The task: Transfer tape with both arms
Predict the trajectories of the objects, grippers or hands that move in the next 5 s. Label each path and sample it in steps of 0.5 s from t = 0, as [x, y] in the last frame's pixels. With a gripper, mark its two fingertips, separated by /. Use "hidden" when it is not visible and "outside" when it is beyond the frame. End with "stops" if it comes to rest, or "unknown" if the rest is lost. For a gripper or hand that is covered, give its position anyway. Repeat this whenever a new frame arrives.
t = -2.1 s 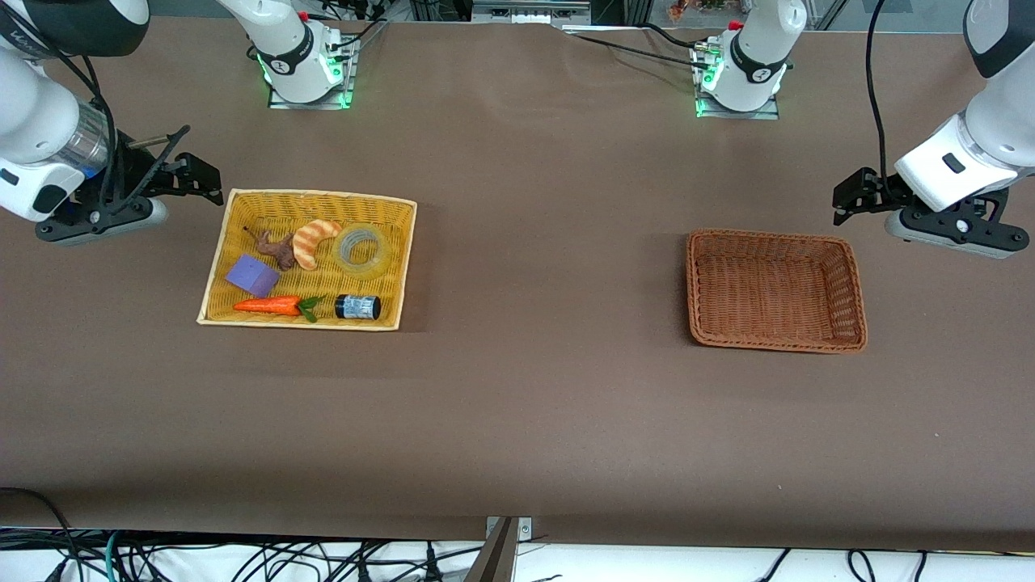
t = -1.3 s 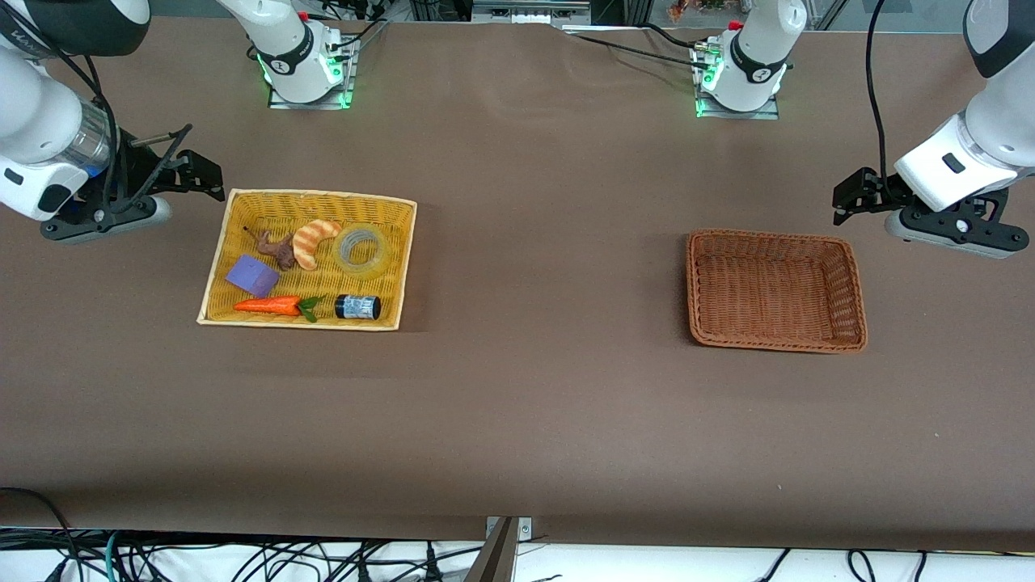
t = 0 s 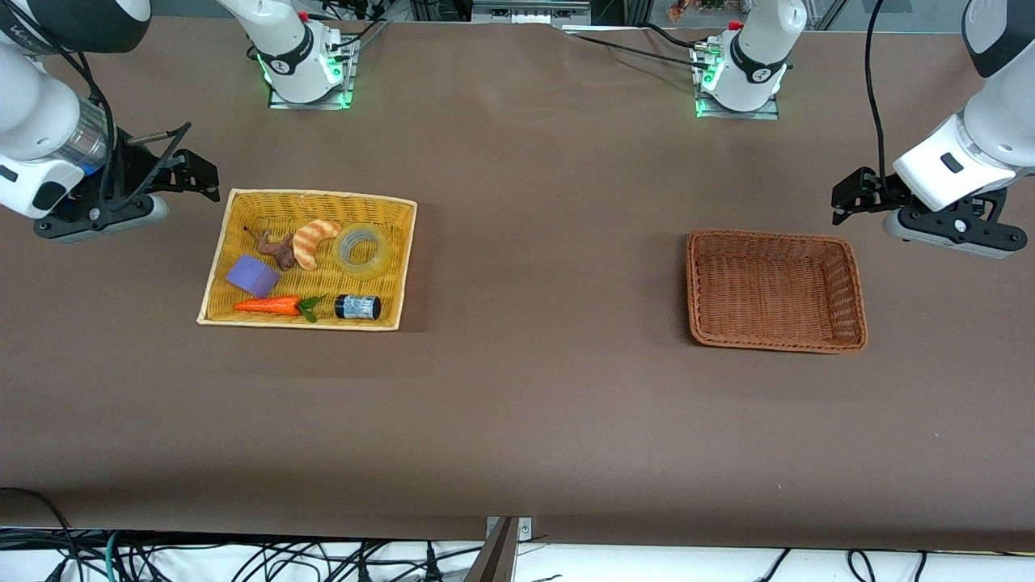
yellow tape roll: [361, 249] [361, 249] [361, 249] [361, 249] [361, 249] [361, 249] [375, 246] [408, 240] [469, 233] [568, 227] [569, 233]
robot's right gripper: [155, 212]/[215, 197] [154, 211]/[215, 197] [155, 211]/[215, 196] [210, 227]/[264, 211] [291, 251]/[335, 240] [316, 263]/[355, 254] [335, 259]/[348, 256] [340, 259]/[350, 257] [449, 228]/[460, 227] [541, 226]/[551, 226] [536, 238]/[561, 238]

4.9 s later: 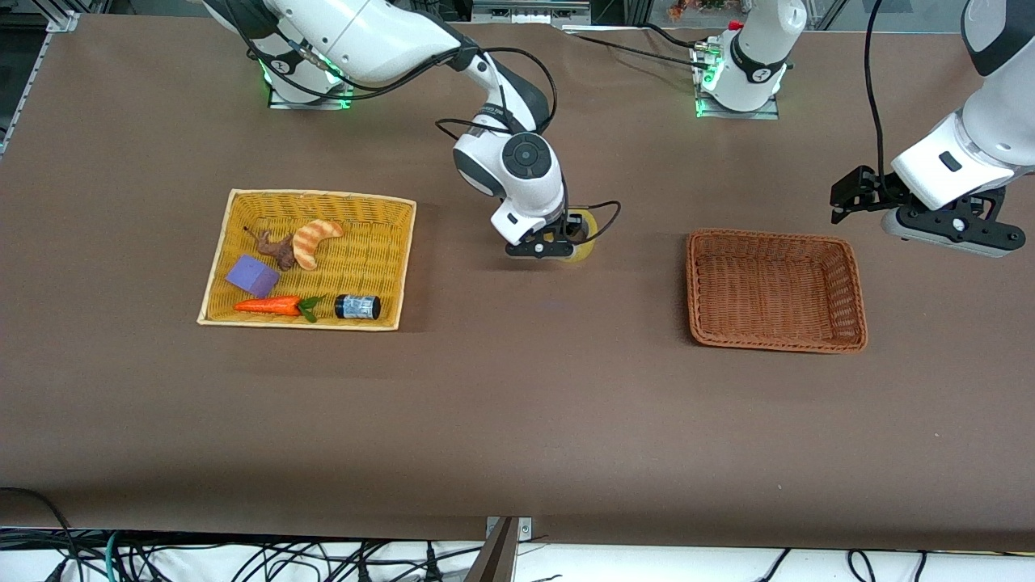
yellow tape roll: [569, 233] [569, 233] [569, 233] [569, 233] [575, 231] [583, 229] [644, 236] [729, 267] [756, 286] stops
robot's left gripper: [836, 217]/[900, 232] [805, 200]/[864, 218] [694, 224]/[740, 248] [576, 222]/[616, 241] [570, 234]/[606, 253] [582, 240]/[595, 246] [651, 240]/[661, 244] [783, 284]/[793, 290] [766, 293]/[785, 307] [783, 276]/[833, 306] [823, 237]/[887, 259]
robot's right gripper: [540, 236]/[560, 236] [441, 250]/[490, 251] [280, 229]/[334, 220] [187, 226]/[242, 211] [187, 226]/[243, 211] [187, 227]/[242, 211] [183, 226]/[240, 210] [183, 226]/[239, 210] stops

